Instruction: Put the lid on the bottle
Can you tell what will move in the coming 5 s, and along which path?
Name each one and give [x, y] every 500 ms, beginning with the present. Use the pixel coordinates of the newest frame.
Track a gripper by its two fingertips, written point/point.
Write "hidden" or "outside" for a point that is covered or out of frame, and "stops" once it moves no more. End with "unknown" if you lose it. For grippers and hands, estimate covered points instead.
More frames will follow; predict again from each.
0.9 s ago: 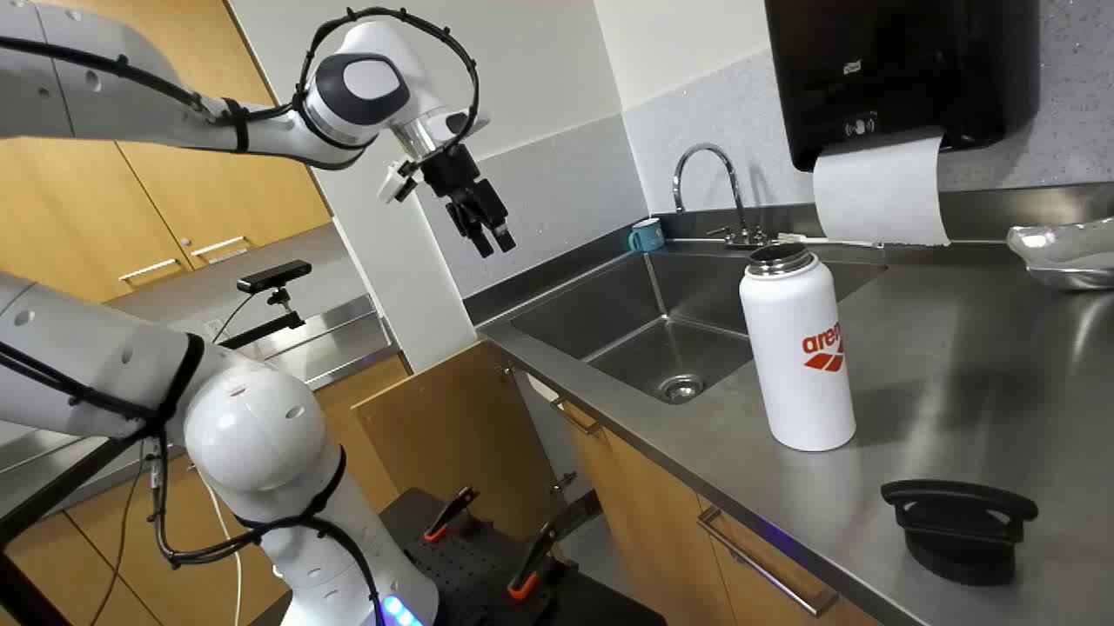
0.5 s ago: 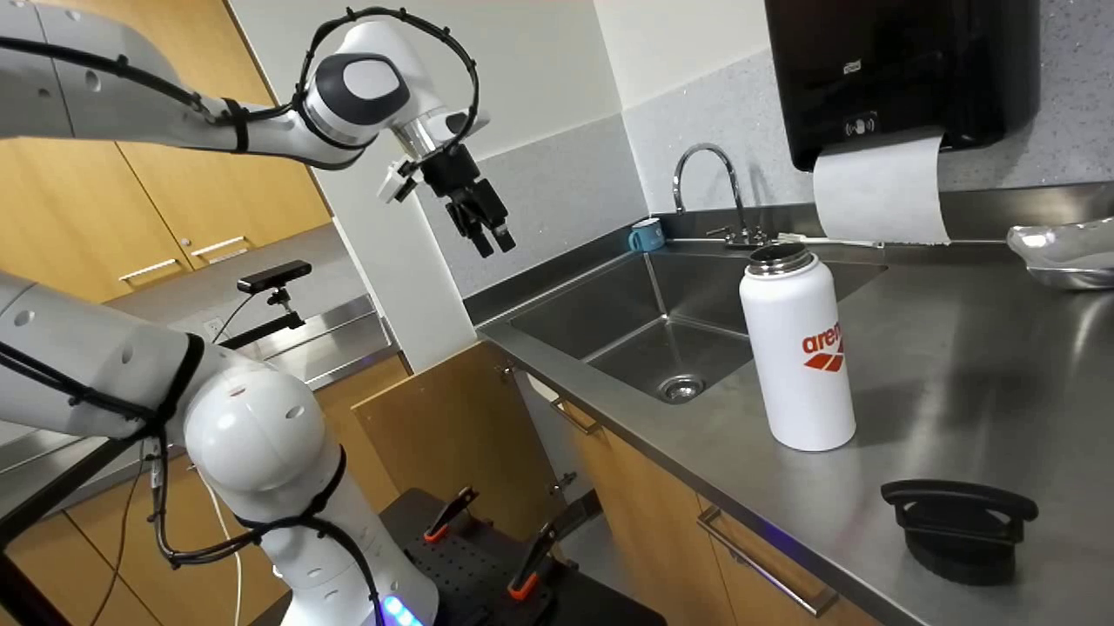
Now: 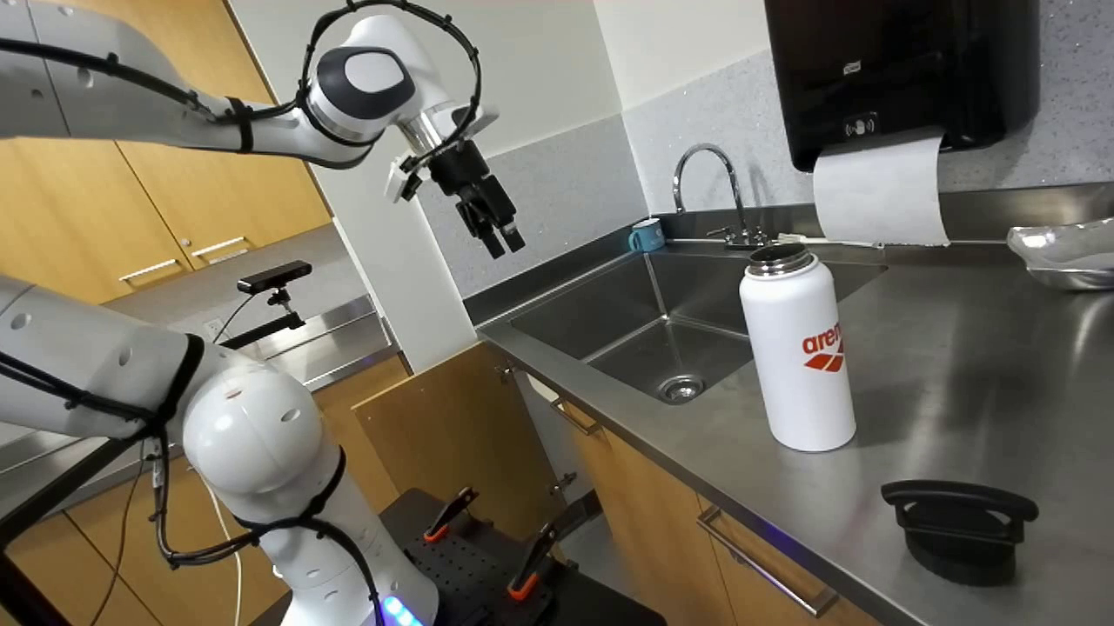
gripper: [519, 248]/[499, 255] [555, 259]/[550, 257] [608, 321]/[625, 291] [686, 385]/[711, 328] [700, 379]/[727, 322] [814, 397]/[828, 333] [911, 452]/[898, 372] [928, 493]/[913, 412] [940, 540]/[927, 455] [951, 547]/[945, 464] [952, 528]/[950, 489]

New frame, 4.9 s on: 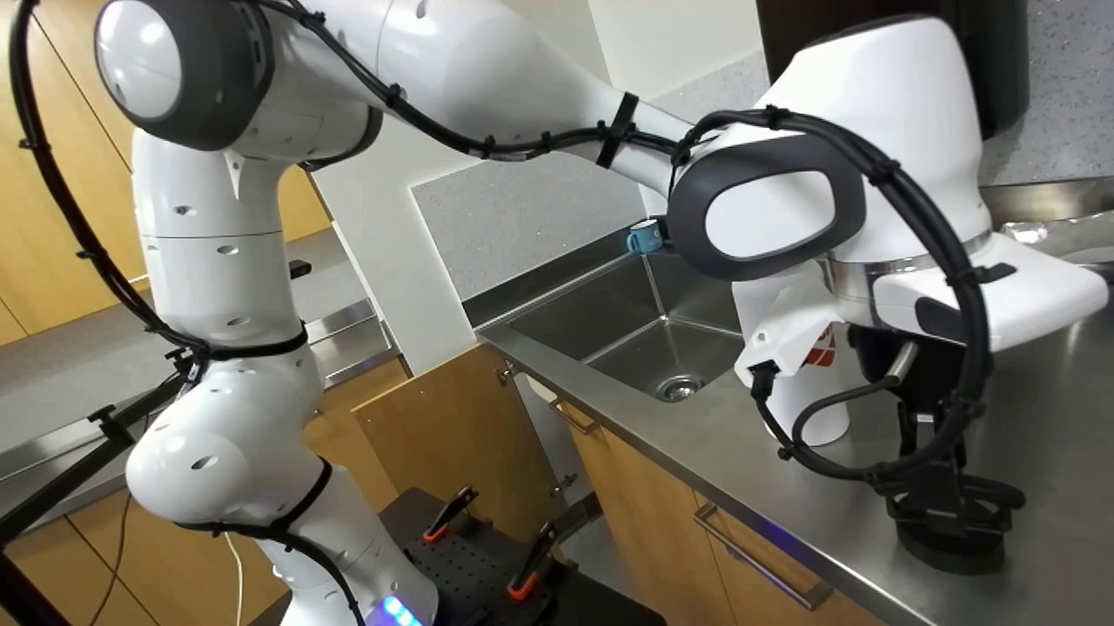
black bottle lid: [956, 527] [967, 524] [963, 361] [880, 203] [783, 170] [751, 198] [755, 219] [771, 216] [773, 217] [764, 222] [765, 226]
gripper: [952, 531]/[950, 485] [967, 510]/[966, 493] [979, 371]/[978, 356] [880, 161]/[878, 153] [770, 156]/[769, 152] [747, 188]/[746, 184] [756, 211]/[754, 206] [779, 204]/[776, 199] [780, 204]/[777, 199] [767, 214]/[765, 209] [768, 216]/[763, 205]

